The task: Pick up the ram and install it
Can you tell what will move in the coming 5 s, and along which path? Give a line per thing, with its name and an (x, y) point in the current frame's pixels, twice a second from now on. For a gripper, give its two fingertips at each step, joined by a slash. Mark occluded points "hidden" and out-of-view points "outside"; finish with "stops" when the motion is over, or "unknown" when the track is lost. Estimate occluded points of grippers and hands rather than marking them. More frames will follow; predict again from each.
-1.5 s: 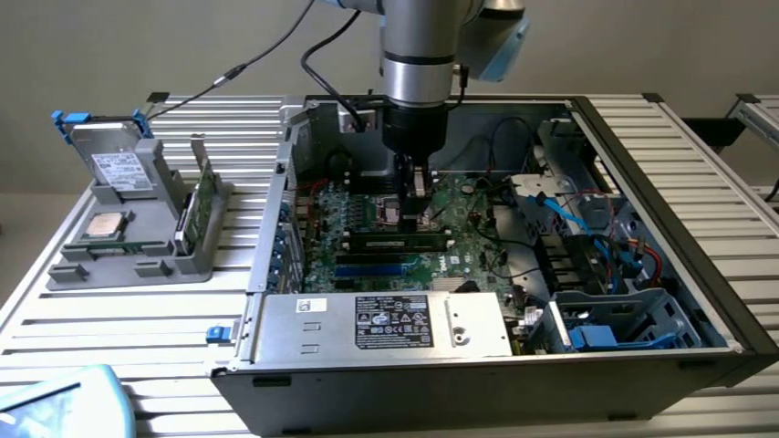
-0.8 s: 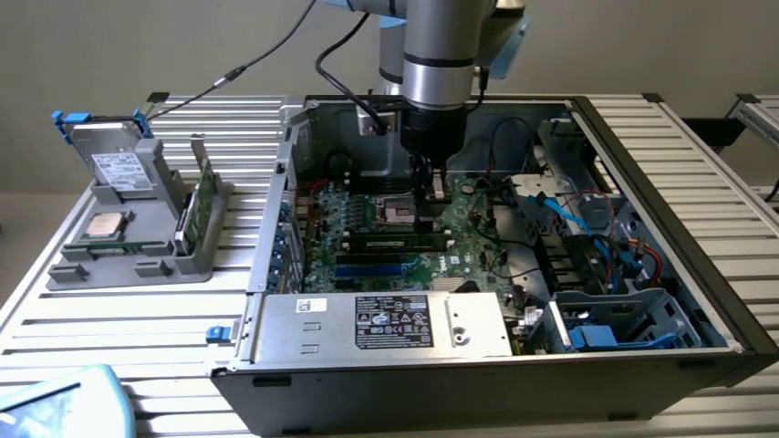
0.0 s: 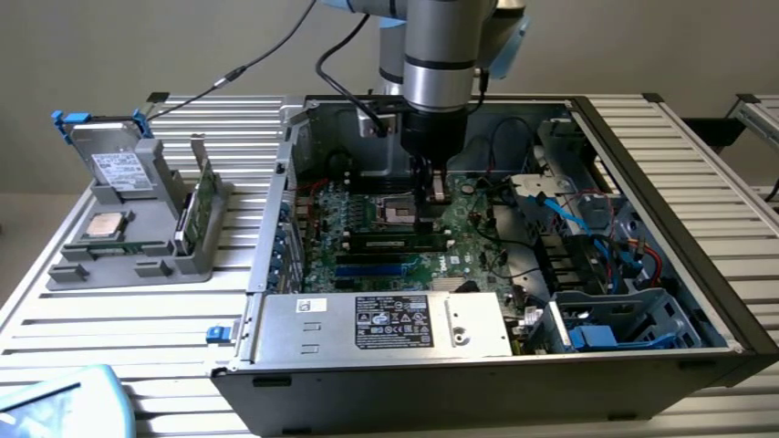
gripper: (423, 231)/(423, 231) (423, 231)/(423, 231) (422, 232)/(422, 232) (422, 234)/(422, 234) (422, 236)/(422, 236) (423, 232)/(423, 232) (419, 230)/(419, 230) (411, 230)/(411, 230) (404, 230)/(404, 230) (397, 231)/(397, 231) (394, 233)/(394, 233)

